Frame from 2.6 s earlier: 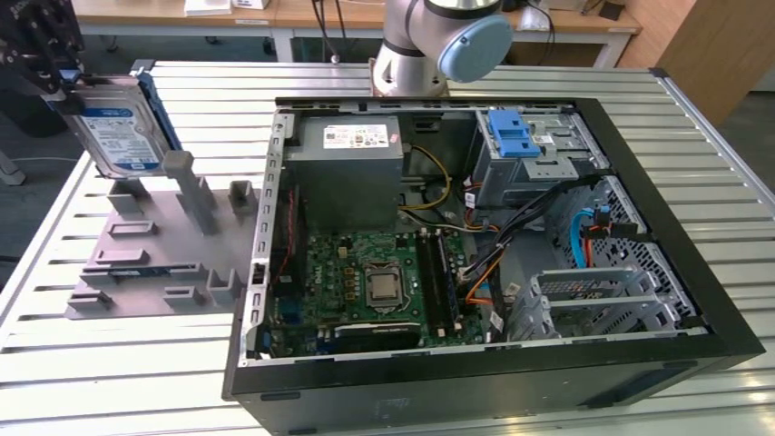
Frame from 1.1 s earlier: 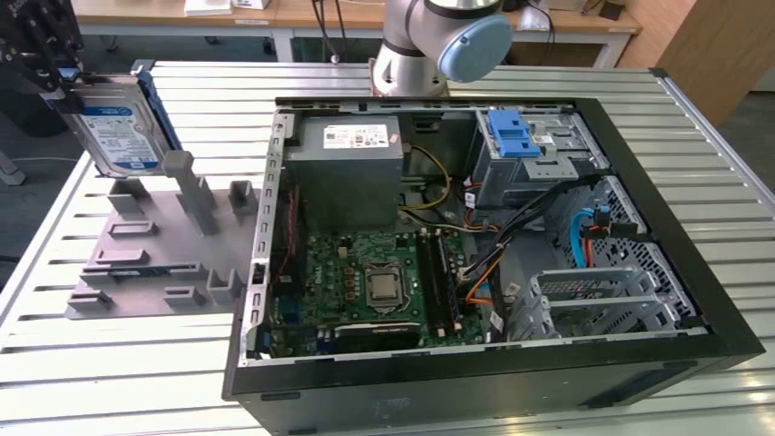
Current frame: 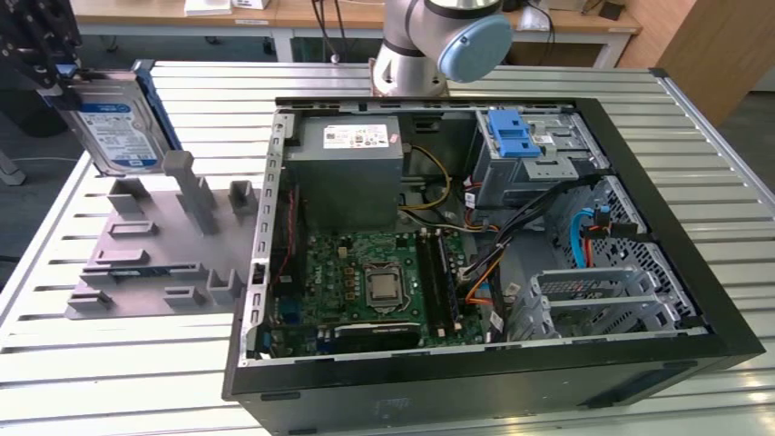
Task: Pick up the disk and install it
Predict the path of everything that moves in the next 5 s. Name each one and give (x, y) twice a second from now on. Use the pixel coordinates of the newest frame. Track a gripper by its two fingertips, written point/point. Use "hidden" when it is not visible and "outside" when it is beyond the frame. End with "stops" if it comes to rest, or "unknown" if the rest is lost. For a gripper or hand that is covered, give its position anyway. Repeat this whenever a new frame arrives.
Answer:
gripper: (87, 99)/(78, 114) (86, 98)/(77, 112) (85, 96)/(76, 111) (84, 95)/(75, 110) (84, 94)/(74, 108) (83, 92)/(73, 107) (82, 91)/(72, 106) (81, 90)/(71, 104) stops

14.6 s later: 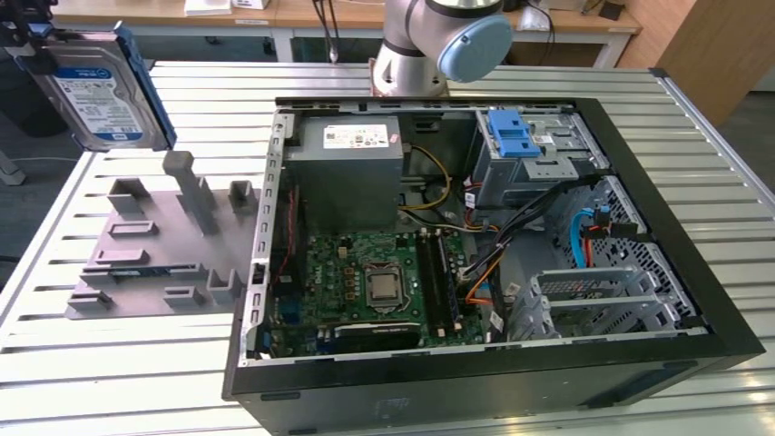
hard disk in blue caddy: (103, 88) (102, 87) (101, 87) (101, 86) (99, 83) (97, 79) (95, 75) (92, 72) (91, 70) stops
gripper: (65, 64)/(54, 79) (64, 63)/(53, 78) (64, 63)/(53, 78) (63, 62)/(52, 76) (62, 59)/(50, 73) (59, 55)/(48, 69) (55, 48)/(43, 63) (53, 45)/(41, 60) (51, 43)/(39, 57) (50, 40)/(38, 54) (48, 37)/(35, 51)

